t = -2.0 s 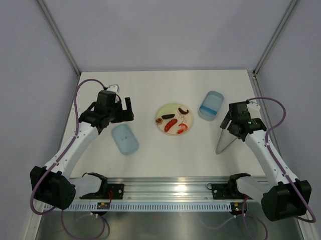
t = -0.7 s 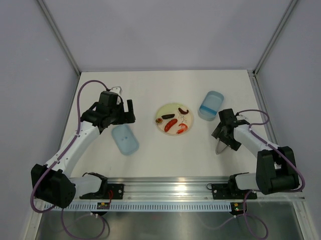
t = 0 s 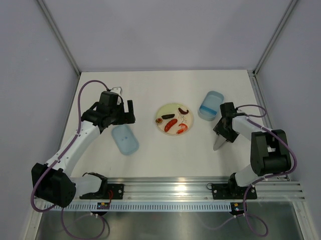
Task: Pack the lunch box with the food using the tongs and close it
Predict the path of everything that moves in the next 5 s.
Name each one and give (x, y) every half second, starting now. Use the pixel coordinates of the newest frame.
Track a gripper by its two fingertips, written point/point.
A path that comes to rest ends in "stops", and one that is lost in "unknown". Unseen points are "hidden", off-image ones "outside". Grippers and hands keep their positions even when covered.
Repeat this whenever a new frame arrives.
metal tongs: (224, 134) (230, 132) (210, 134) (206, 145) (207, 143) (201, 130) (184, 130) (175, 128) (173, 127) (180, 133) (182, 133)
robot's right gripper: (218, 134)/(228, 140) (228, 132)/(231, 134) (207, 134)/(210, 135) (204, 149)/(209, 150) (207, 148)/(213, 149) (197, 131)/(203, 131) (178, 131)/(183, 131) (175, 131)/(180, 131) (172, 129)/(177, 129) (178, 139)/(182, 138) (181, 136)/(187, 136)

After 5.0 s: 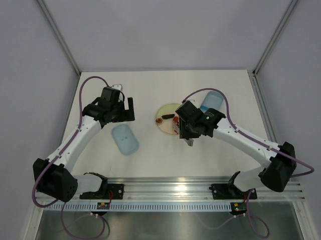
metal tongs: (182, 133) (181, 132) (180, 132) (179, 134) (179, 134) (177, 129) (177, 127) (176, 124) (176, 120) (186, 111) (207, 102)
red sausage: (177, 125) (176, 125) (176, 125) (176, 125) (176, 125) (173, 124) (172, 122) (172, 119) (172, 114) (181, 102) (206, 95)
robot's right gripper: (181, 136)/(187, 136) (180, 133)/(187, 133) (178, 135)/(185, 134) (178, 136)/(185, 135) (177, 136)/(182, 136) (177, 132)/(182, 132) (178, 130)/(183, 130) (176, 126)/(181, 126) (175, 123)/(181, 123) (184, 112)/(189, 113) (207, 103)/(213, 104)

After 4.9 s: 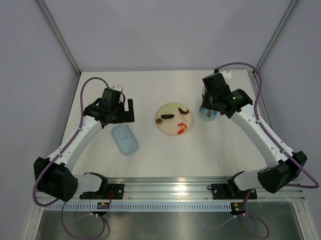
metal tongs: (207, 101) (210, 107) (210, 112) (210, 114) (209, 114) (209, 114) (208, 112) (207, 111) (206, 108) (194, 111) (189, 117)
red sausage: (206, 94) (209, 100) (209, 106) (208, 109) (207, 110) (207, 111) (207, 111) (207, 112) (207, 112) (207, 112) hidden
robot's right gripper: (205, 103)/(211, 104) (210, 110)/(215, 111) (210, 118)/(216, 119) (209, 118)/(214, 119) (207, 118)/(214, 119) (206, 118)/(213, 119) (206, 115)/(210, 116) (204, 115)/(207, 115) (204, 112)/(207, 113) (193, 113)/(196, 113) (188, 119)/(191, 119)

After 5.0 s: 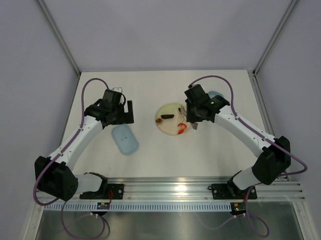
metal tongs: (189, 118) (192, 128) (193, 131) (186, 128) (185, 132) (183, 136) (181, 137) (180, 138) (182, 133) (205, 114) (219, 107)
orange shrimp: (183, 128) (183, 128) (182, 128) (175, 128) (175, 127) (174, 127) (174, 127) (172, 127) hidden hidden hidden
robot's right gripper: (188, 119)/(191, 119) (191, 131)/(195, 131) (192, 135)/(196, 135) (185, 131)/(188, 131) (185, 131)/(190, 131) (181, 139)/(188, 138) (180, 141)/(187, 141) (177, 141)/(184, 141) (180, 137)/(184, 137) (202, 114)/(206, 115) (219, 110)/(223, 111)

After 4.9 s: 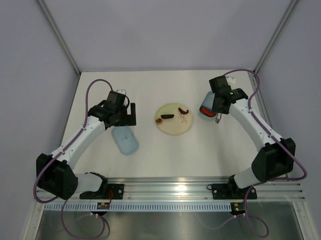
metal tongs: (220, 107) (218, 107) (216, 106) (215, 105) (215, 103) (217, 97) (196, 110) (176, 122) (167, 125) (168, 125) (172, 125)
robot's right gripper: (218, 110)/(222, 111) (216, 110)/(219, 110) (213, 111)/(217, 112) (212, 110)/(218, 111) (212, 109)/(218, 110) (215, 100)/(219, 101) (192, 114)/(195, 114) (175, 127)/(177, 126) (167, 126)/(169, 125) (167, 128)/(169, 128) (173, 126)/(175, 125)

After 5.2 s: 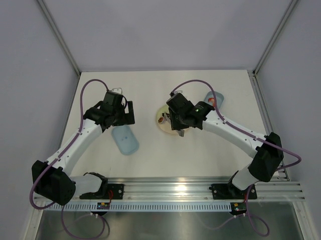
metal tongs: (174, 125) (175, 128) (176, 130) (176, 132) (176, 134) (174, 135) (173, 136) (175, 135) (184, 131) (205, 118) (216, 113)
robot's right gripper: (173, 126)/(177, 126) (175, 133)/(180, 132) (177, 134)/(183, 132) (176, 138)/(182, 136) (176, 139)/(182, 136) (173, 139)/(180, 135) (172, 139)/(178, 135) (174, 138)/(178, 135) (181, 132)/(186, 130) (205, 118)/(211, 117) (214, 116)/(219, 115)

